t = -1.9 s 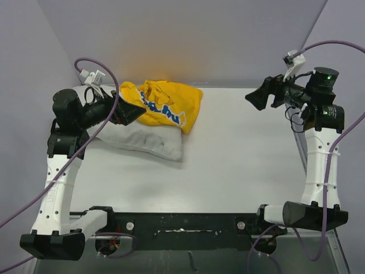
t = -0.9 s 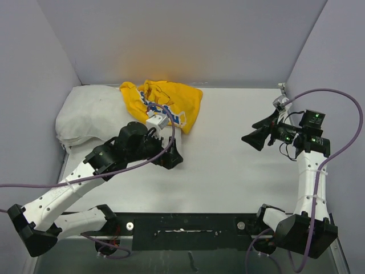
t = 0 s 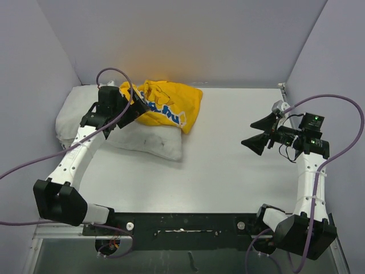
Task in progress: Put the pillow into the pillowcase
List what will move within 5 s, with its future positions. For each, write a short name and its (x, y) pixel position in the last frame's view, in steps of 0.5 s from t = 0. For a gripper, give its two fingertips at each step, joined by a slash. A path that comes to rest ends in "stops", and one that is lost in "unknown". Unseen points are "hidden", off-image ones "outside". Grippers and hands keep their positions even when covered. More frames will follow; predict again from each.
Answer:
yellow Pikachu pillowcase: (165, 103) (172, 103) (223, 129) (221, 147) (219, 165) (218, 173) (226, 157) (237, 138) (240, 134) (240, 137) (238, 133)
robot's left gripper: (133, 119)/(149, 109) (159, 99)/(160, 99) (230, 108)/(231, 109) (195, 135)/(196, 135) (166, 162)/(174, 162) (156, 143)/(167, 145) (155, 137)/(167, 141) (162, 90)/(175, 105) (202, 103)/(205, 126) (221, 129)/(230, 149) (212, 128)/(212, 128)
robot's right gripper: (242, 141)/(251, 125) (242, 140)/(251, 124) (250, 131)/(261, 117) (242, 142)/(252, 127) (242, 155)/(254, 143) (244, 148)/(256, 139) (249, 120)/(250, 120) (263, 56)/(265, 54) (253, 70)/(254, 68) (252, 74)/(253, 73) (267, 69)/(268, 68)

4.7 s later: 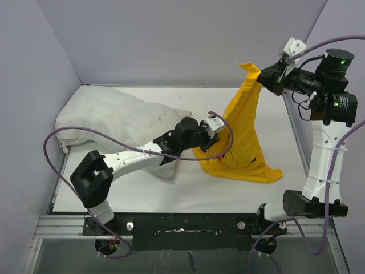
yellow Pikachu pillowcase: (240, 138) (237, 129) (234, 120) (228, 110) (261, 94) (285, 109) (249, 157) stops
robot's left gripper: (218, 138)/(220, 140) (203, 81)/(204, 82) (192, 63)/(192, 65) (190, 72)/(191, 73) (199, 32)/(200, 33) (210, 104)/(210, 105) (180, 145)/(181, 146) (166, 126)/(176, 135) (164, 132)/(175, 137) (200, 115)/(214, 122) (203, 142)/(210, 145)
robot's right gripper: (253, 75)/(254, 74) (292, 53)/(294, 52) (293, 48)/(295, 47) (283, 54)/(285, 52) (286, 33)/(288, 32) (311, 87)/(313, 86) (255, 144)/(258, 139) (264, 122)/(269, 113) (222, 102)/(235, 86) (267, 137)/(286, 130) (264, 138)/(266, 137)

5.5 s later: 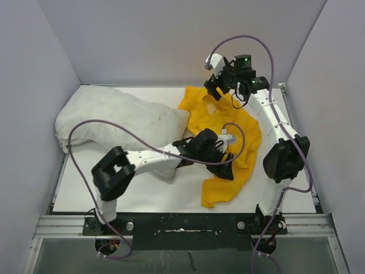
yellow Pikachu pillowcase: (224, 140) (221, 138) (221, 138) (227, 136) (233, 134) (234, 134) (237, 142) (240, 148) (240, 148) (240, 148) (235, 147)
robot's left gripper: (224, 171)/(232, 177) (183, 147)/(196, 154) (177, 153)/(190, 154) (169, 153)/(181, 156) (168, 154)/(180, 157) (159, 152)/(172, 158) (158, 151)/(171, 160) (195, 175)/(197, 200) (223, 179)/(217, 200) (224, 191)/(224, 192) (257, 194)/(254, 208)
robot's right gripper: (209, 92)/(220, 77) (242, 129)/(256, 116) (234, 160)/(241, 154) (292, 134)/(299, 129) (233, 158)/(238, 138) (225, 169)/(225, 159) (232, 190)/(229, 185) (262, 166)/(270, 152) (271, 172)/(285, 168) (276, 167)/(278, 167) (275, 120)/(278, 119)

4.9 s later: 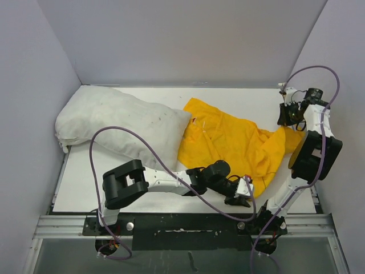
white pillow: (121, 127) (121, 127) (121, 127) (121, 127) (121, 127) (121, 127) (121, 127) (121, 127) (121, 127) (125, 127) (137, 127)
yellow Pikachu pillowcase: (234, 146) (241, 156) (241, 156) (241, 156) (237, 157) (230, 158) stops
robot's left gripper: (251, 200)/(250, 206) (211, 150)/(219, 164) (183, 150)/(198, 156) (184, 157)/(197, 164) (193, 181)/(193, 181) (172, 192)/(181, 197) (182, 153)/(192, 155) (183, 150)/(194, 153) (154, 114)/(172, 126) (161, 130)/(162, 131) (169, 121)/(170, 121)
robot's right gripper: (278, 124)/(279, 124) (269, 130)/(286, 121) (231, 142)/(239, 131) (231, 166)/(238, 154) (257, 165)/(259, 163) (263, 133)/(269, 127) (239, 150)/(248, 136) (252, 155)/(262, 145) (231, 140)/(237, 130) (232, 141)/(238, 132) (212, 131)/(221, 124)

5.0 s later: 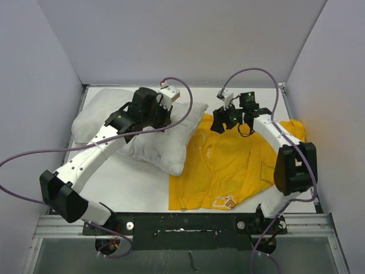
white pillow: (137, 127) (140, 132) (143, 132) (149, 134) (157, 137) (159, 134) (159, 132) (158, 131) (158, 131) (156, 127) (154, 123)
yellow Pikachu pillowcase: (229, 158) (229, 158) (229, 158) (228, 158) (226, 158) (224, 155) (226, 150) (226, 148) (226, 148) (228, 146) (229, 142)
robot's left gripper: (169, 121)/(170, 122) (174, 131)/(175, 131) (175, 134)/(176, 134) (189, 134)/(190, 134) (187, 137)/(187, 138) (200, 132)/(201, 133) (200, 124)/(210, 133) (179, 131)/(190, 140) (195, 165)/(199, 189) (198, 152)/(201, 168) (200, 147)/(200, 148)
robot's right gripper: (212, 129)/(221, 122) (212, 128)/(222, 126) (217, 123)/(218, 122) (215, 115)/(216, 115) (213, 117)/(214, 117) (208, 110)/(209, 110) (216, 117)/(223, 114) (220, 150)/(227, 138) (222, 150)/(228, 148) (221, 148)/(222, 149) (223, 139)/(223, 139)

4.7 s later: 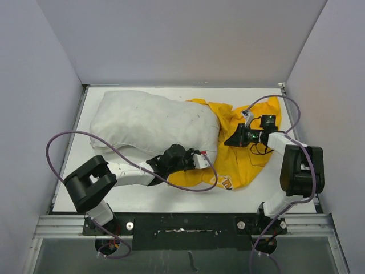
white pillow: (155, 126) (152, 121) (153, 121) (155, 123) (157, 125) (159, 125) (160, 126) (163, 132) (165, 139) stops
robot's left gripper: (198, 154)/(199, 156) (199, 142)/(200, 143) (205, 137)/(206, 138) (209, 156)/(211, 161) (191, 141)/(200, 154) (160, 96)/(178, 100) (172, 114)/(175, 115) (184, 123)/(184, 124) (184, 125)/(185, 126) (180, 100)/(192, 114) (194, 121)/(195, 122)
robot's right gripper: (224, 143)/(225, 143) (221, 142)/(221, 141) (214, 147)/(214, 146) (221, 130)/(221, 129) (230, 134)/(235, 126) (216, 115)/(225, 103) (218, 115)/(219, 114) (213, 108)/(215, 106) (215, 110)/(220, 106) (214, 106)/(215, 105) (212, 105)/(212, 104)

